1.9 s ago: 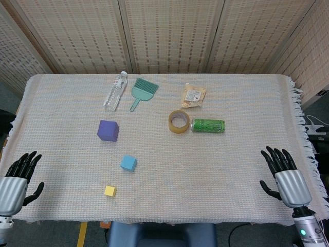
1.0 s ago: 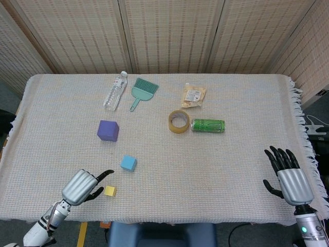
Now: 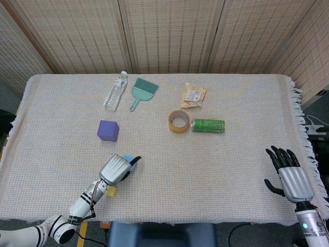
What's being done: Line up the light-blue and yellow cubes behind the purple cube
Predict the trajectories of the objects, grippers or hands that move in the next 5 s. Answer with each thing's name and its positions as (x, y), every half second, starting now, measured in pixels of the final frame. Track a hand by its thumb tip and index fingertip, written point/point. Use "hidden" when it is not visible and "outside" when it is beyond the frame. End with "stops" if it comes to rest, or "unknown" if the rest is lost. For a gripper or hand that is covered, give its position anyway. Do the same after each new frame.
light-blue cube: (129, 164) (129, 164) (127, 165) (117, 156) (111, 150) (110, 149) (107, 147) stops
left robot hand: (129, 172)/(141, 157) (126, 171)/(138, 155) (122, 171)/(131, 158) (112, 162)/(119, 148) (107, 155)/(113, 141) (105, 154)/(112, 140) (102, 153)/(108, 139) (102, 153)/(109, 138) (103, 153)/(110, 139) (102, 159)/(108, 145) (100, 166)/(107, 152)
right robot hand: (265, 180)/(266, 149) (264, 181)/(264, 150) (263, 182)/(262, 152) (262, 183)/(261, 153) (261, 184)/(260, 154) (261, 185)/(260, 154) (261, 185)/(260, 155) stops

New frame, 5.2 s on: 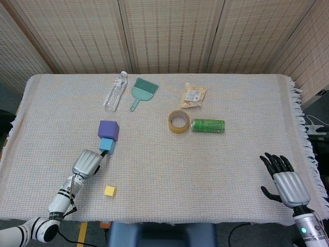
left robot hand: (100, 166)/(107, 151) (102, 167)/(109, 152) (102, 166)/(111, 150) (101, 173)/(109, 157) (101, 188)/(110, 173) (103, 197)/(112, 183) (104, 195)/(110, 184) (101, 190)/(107, 180) (101, 191)/(109, 176) (108, 200)/(117, 185) (110, 198)/(116, 186)

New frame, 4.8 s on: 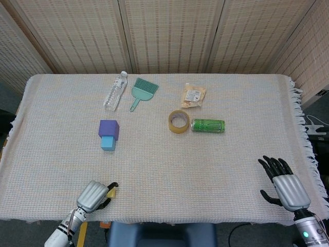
yellow cube: (110, 193) (109, 193) (106, 184) (106, 166) (110, 160) (111, 157) (108, 157) (108, 156) stops
left robot hand: (110, 199)/(118, 185) (111, 198)/(115, 188) (106, 189)/(111, 179) (106, 171)/(111, 161) (110, 166)/(115, 156) (112, 163)/(117, 153) (109, 162)/(114, 152) (109, 163)/(115, 151) (104, 178)/(113, 163) (102, 179)/(112, 162) (101, 177)/(110, 159)

